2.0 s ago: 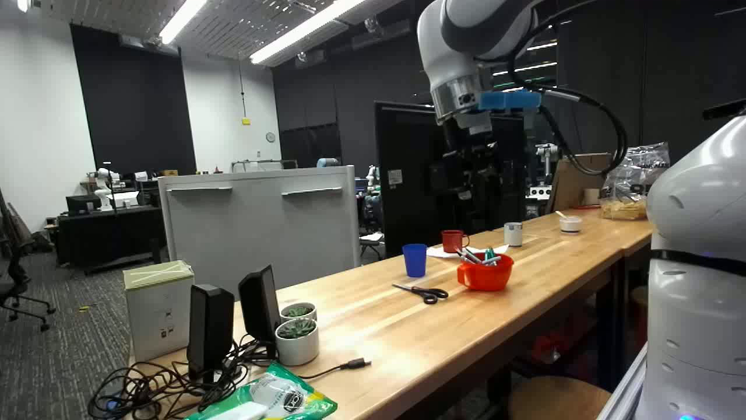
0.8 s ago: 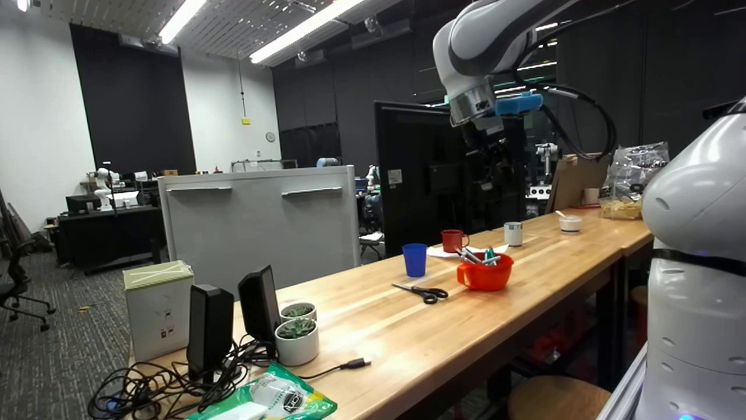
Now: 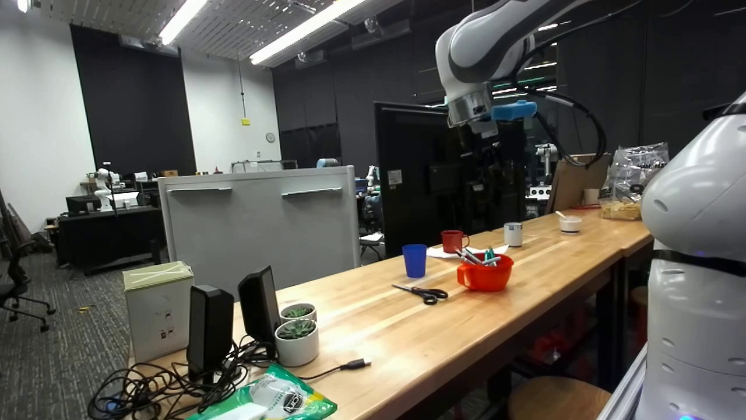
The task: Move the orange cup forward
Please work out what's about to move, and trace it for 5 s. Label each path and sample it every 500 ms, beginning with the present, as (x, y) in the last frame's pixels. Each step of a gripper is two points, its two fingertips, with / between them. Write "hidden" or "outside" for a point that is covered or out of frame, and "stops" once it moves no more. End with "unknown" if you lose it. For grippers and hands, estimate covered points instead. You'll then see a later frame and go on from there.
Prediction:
gripper: (501, 191)/(485, 202) (495, 201)/(477, 210) (498, 210)/(479, 218) (494, 213)/(475, 222) (483, 239)/(464, 250) (484, 250)/(465, 261) (484, 259)/(465, 270) (483, 265)/(464, 276) (482, 268)/(463, 279) (478, 269)/(462, 278) (473, 267)/(461, 274)

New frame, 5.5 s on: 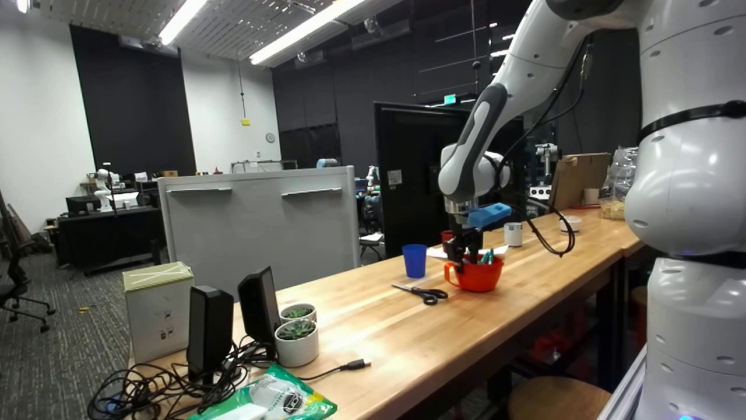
gripper: (473, 266)/(461, 273) (476, 267)/(458, 278) (474, 259)/(460, 273) (464, 230)/(459, 251) (461, 228)/(457, 249) (448, 221)/(451, 241) (431, 229)/(443, 245) (425, 236)/(441, 250) (423, 240)/(441, 252) (428, 250)/(446, 260) (434, 255)/(453, 266)

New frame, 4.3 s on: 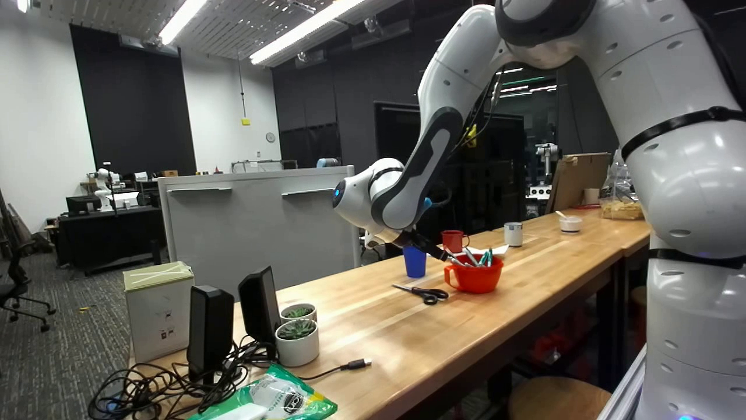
orange cup holding pens: (476, 274) (476, 274) (476, 274) (476, 274) (476, 274) (476, 273) (477, 273) (477, 271) (471, 267) (448, 252) (421, 243)
gripper: (426, 247)/(445, 257) (432, 254)/(451, 264) (434, 260)/(453, 270) (430, 267)/(448, 278) (436, 268)/(454, 278) (443, 268)/(460, 279) (452, 275)/(461, 280) (454, 276)/(461, 280) (448, 271)/(454, 275) (428, 256)/(435, 260) (396, 245)/(404, 248)

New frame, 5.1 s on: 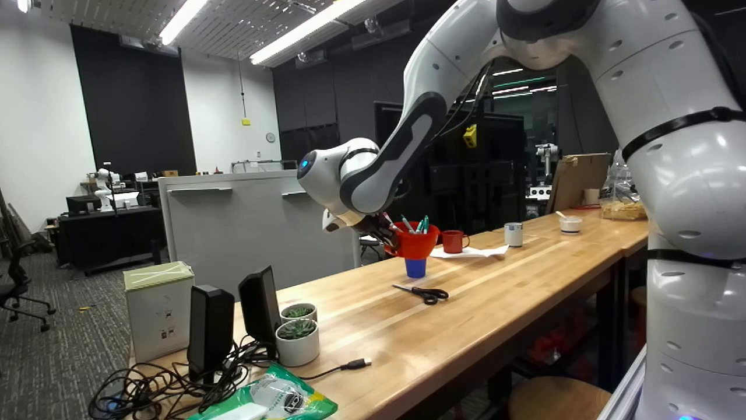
orange cup holding pens: (413, 241) (398, 246) (388, 248) (375, 253) (370, 260) (369, 267) stops
gripper: (390, 244)/(397, 247) (377, 251)/(385, 253) (368, 255)/(377, 255) (357, 262)/(366, 262) (351, 266)/(361, 266) (353, 274)/(363, 274) (352, 277)/(365, 277) (344, 271)/(369, 271) (342, 255)/(369, 255) (350, 234)/(375, 236) (391, 207)/(412, 213)

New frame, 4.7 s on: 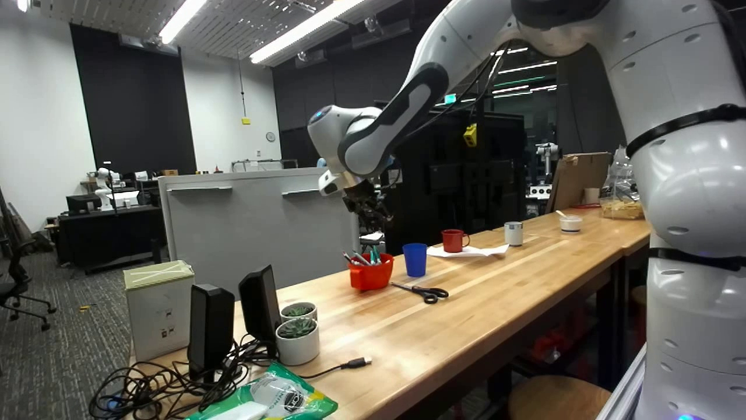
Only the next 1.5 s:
gripper: (367, 222)/(390, 226) (408, 201)/(426, 207) (429, 208)/(437, 217) (441, 215)/(437, 223)

